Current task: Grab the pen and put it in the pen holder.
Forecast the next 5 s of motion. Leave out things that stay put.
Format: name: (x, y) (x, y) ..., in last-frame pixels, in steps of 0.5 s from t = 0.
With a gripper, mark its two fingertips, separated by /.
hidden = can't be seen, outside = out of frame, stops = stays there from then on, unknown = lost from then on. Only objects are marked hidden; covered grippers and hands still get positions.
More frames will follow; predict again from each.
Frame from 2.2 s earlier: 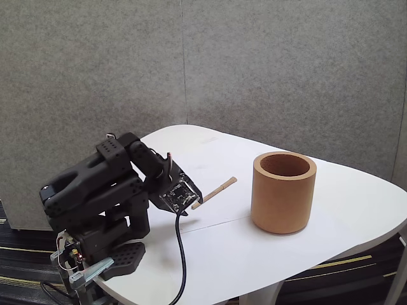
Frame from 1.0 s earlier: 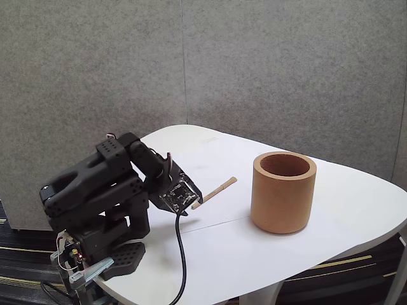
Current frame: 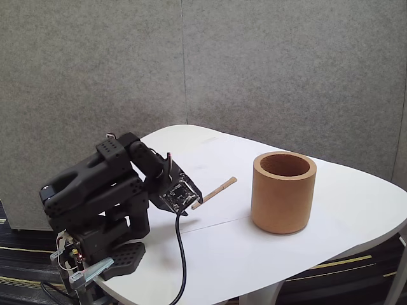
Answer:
light brown pen: (214, 193) (214, 193) (214, 193) (214, 193) (214, 193) (214, 193) (214, 193) (213, 193) (213, 193) (216, 182) (225, 153)
gripper: (181, 226)/(188, 218) (181, 226)/(188, 218) (190, 209)/(196, 200) (215, 160)/(221, 152) (213, 168)/(222, 164) (211, 194)/(220, 192) (207, 192)/(215, 189) (208, 196)/(216, 194) (216, 200)/(216, 200) (215, 200)/(215, 200) (228, 158)/(228, 158)

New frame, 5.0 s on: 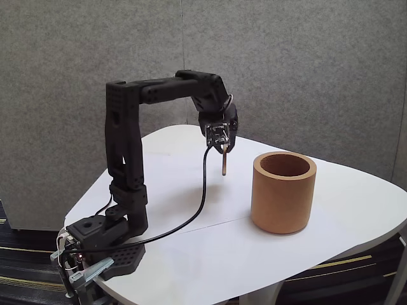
light brown pen: (225, 153) (224, 106) (255, 57) (280, 55) (292, 79) (279, 126) (282, 143) (285, 154) (286, 162) (287, 164) (293, 182)
gripper: (228, 158)/(228, 158) (226, 109)/(226, 109) (253, 63)/(253, 63) (280, 57)/(280, 57) (295, 80)/(295, 80) (278, 126)/(278, 126) (285, 138)/(285, 138) (294, 154)/(294, 154) (290, 160)/(290, 160) (289, 159)/(289, 159) (291, 158)/(284, 151)

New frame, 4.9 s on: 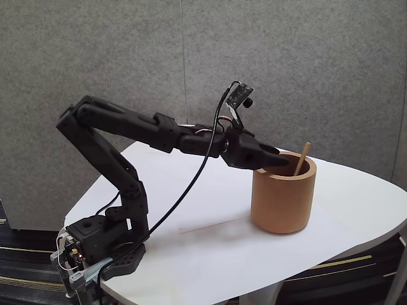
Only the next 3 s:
gripper: (290, 159)/(284, 152) (302, 123)/(294, 118) (281, 45)/(271, 43) (240, 74)/(232, 67) (217, 153)/(218, 139) (189, 216)/(196, 205) (183, 224)/(191, 214)

